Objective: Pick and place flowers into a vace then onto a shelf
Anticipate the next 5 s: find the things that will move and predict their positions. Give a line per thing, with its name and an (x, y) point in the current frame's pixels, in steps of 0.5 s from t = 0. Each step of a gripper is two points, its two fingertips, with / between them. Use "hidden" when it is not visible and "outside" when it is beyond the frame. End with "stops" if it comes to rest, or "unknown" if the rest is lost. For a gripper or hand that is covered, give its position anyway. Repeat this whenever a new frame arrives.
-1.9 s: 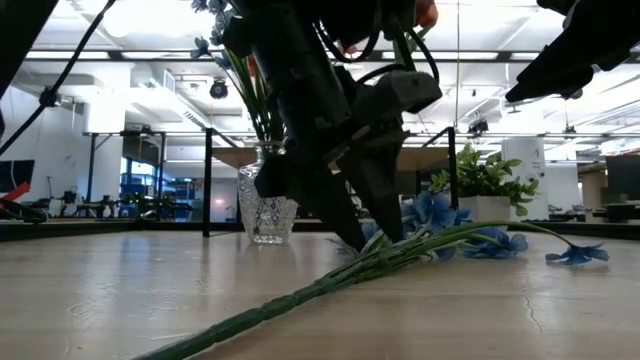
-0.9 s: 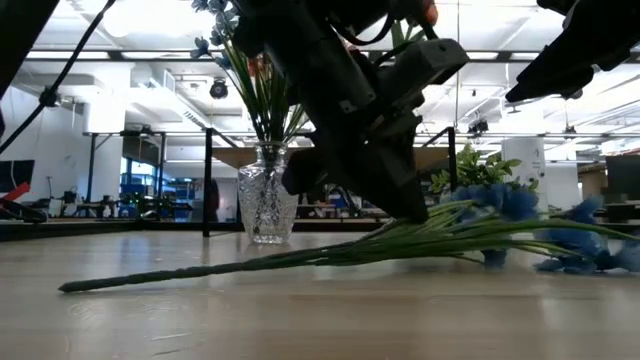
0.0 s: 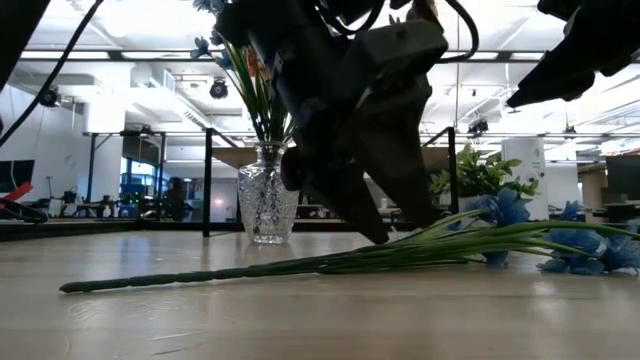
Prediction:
blue flower bunch with green stem: (440, 247) (442, 246) (444, 245) (452, 240) (474, 197) (492, 91) hidden hidden hidden hidden hidden
robot's left gripper: (383, 236)/(422, 220) (382, 253)/(418, 243) (379, 260)/(409, 260) (393, 258)/(403, 257) (437, 221)/(439, 220) (447, 116)/(448, 115) outside outside outside outside outside
robot's right gripper: (519, 91)/(508, 104) (518, 91)/(508, 105) (519, 95)/(509, 108) (520, 97)/(510, 109) (520, 97)/(510, 110) (512, 55)/(501, 73) outside outside outside outside outside

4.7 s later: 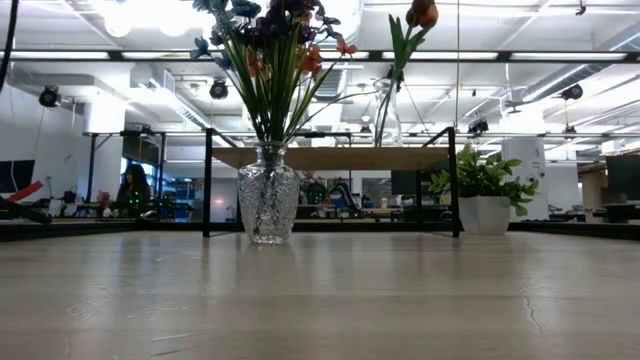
robot's right gripper: outside outside outside outside outside/(469, 1) outside/(468, 4) outside/(466, 6) outside/(466, 7) outside/(465, 8) outside/(463, 13) outside/(464, 14)

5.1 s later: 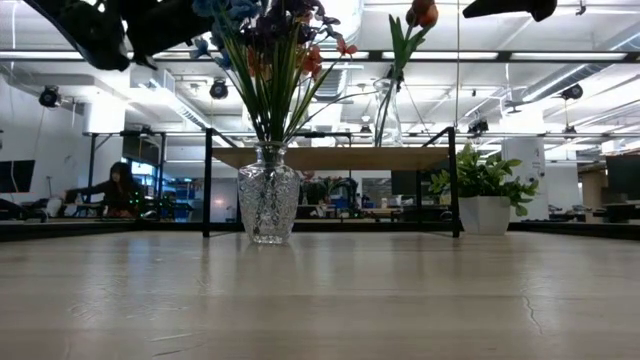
blue flower bunch with green stem: (265, 15) (264, 25) (263, 34) (263, 43) (262, 50) (261, 55) (261, 59) (261, 65) (261, 71) stops
purple, orange and blue bouquet: (273, 70) (273, 70) (273, 70) (276, 71) (281, 74) stops
robot's left gripper: outside outside (263, 11)/(263, 10) (272, 23)/(272, 23) (267, 13)/(267, 13) (272, 28)/(272, 28) (273, 34)/(273, 33) (273, 53)/(273, 53) (272, 59)/(272, 59) (275, 68)/(273, 62) (276, 74)/(273, 66)

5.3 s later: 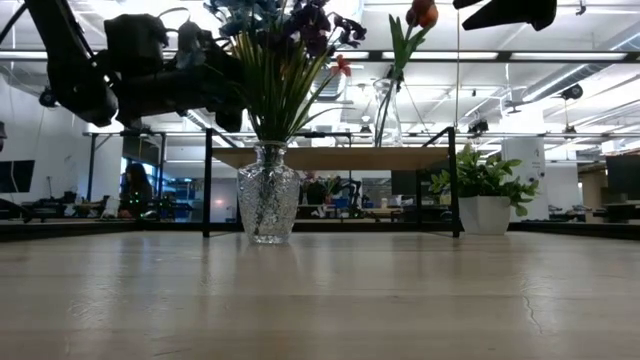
robot's left gripper: (276, 79)/(274, 71) (239, 70)/(236, 62) (220, 72)/(216, 64) (201, 67)/(197, 59) (186, 80)/(182, 71) (167, 80)/(160, 66) outside outside outside outside outside
robot's right gripper: (455, 8)/(464, 26) (452, 15)/(462, 32) (448, 22)/(458, 39) (449, 26)/(458, 42) (449, 26)/(458, 42) (449, 27)/(458, 42) (448, 30)/(457, 43) (446, 33)/(455, 45) (446, 35)/(455, 47) (448, 42)/(456, 54) (449, 43)/(456, 54)

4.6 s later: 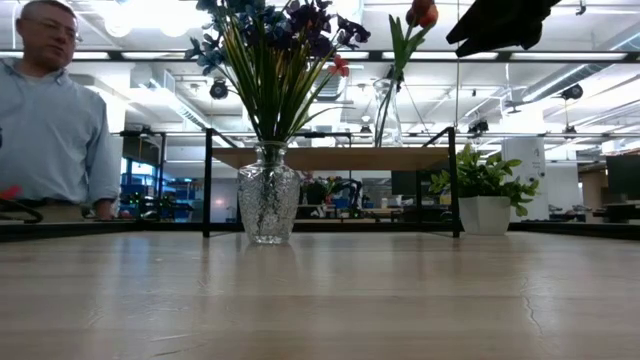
robot's left gripper: outside outside outside outside outside outside outside outside outside (222, 67)/(234, 60) (247, 47)/(259, 37)
robot's right gripper: (448, 42)/(456, 54) (449, 43)/(456, 54) (450, 43)/(455, 54) (449, 32)/(450, 47) (454, 28)/(452, 47) (455, 27)/(452, 46) (462, 41)/(456, 59) (465, 48)/(460, 67) (465, 47)/(459, 66) (467, 45)/(460, 66) (470, 44)/(461, 65)

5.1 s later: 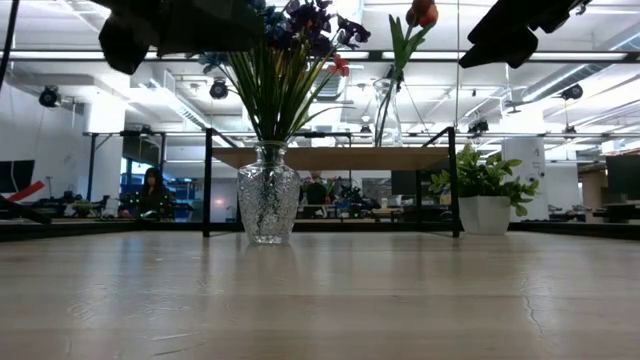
blue flower bunch with green stem: (257, 80) (257, 80) (257, 80) (257, 80) (257, 80) (257, 80) (257, 80) (257, 80) (257, 80) (265, 81) (272, 83)
purple, orange and blue bouquet: (284, 77) (284, 77) (284, 77) (284, 77) (284, 77) (284, 77) (284, 77) (284, 77) (284, 77) (291, 79) (297, 81)
robot's left gripper: (251, 41)/(261, 30) (197, 107)/(203, 99) (164, 132)/(171, 129) (151, 134)/(157, 130) (159, 137)/(165, 130) (178, 158)/(187, 152) (207, 150)/(217, 150) (206, 153)/(225, 149) (217, 172)/(252, 166) (239, 185)/(286, 181) (254, 189)/(304, 187)
robot's right gripper: (469, 44)/(461, 65) (470, 42)/(461, 64) (466, 35)/(458, 59) (463, 29)/(455, 54) (458, 25)/(452, 50) (456, 22)/(450, 48) (456, 23)/(450, 48) (458, 27)/(451, 51) stops

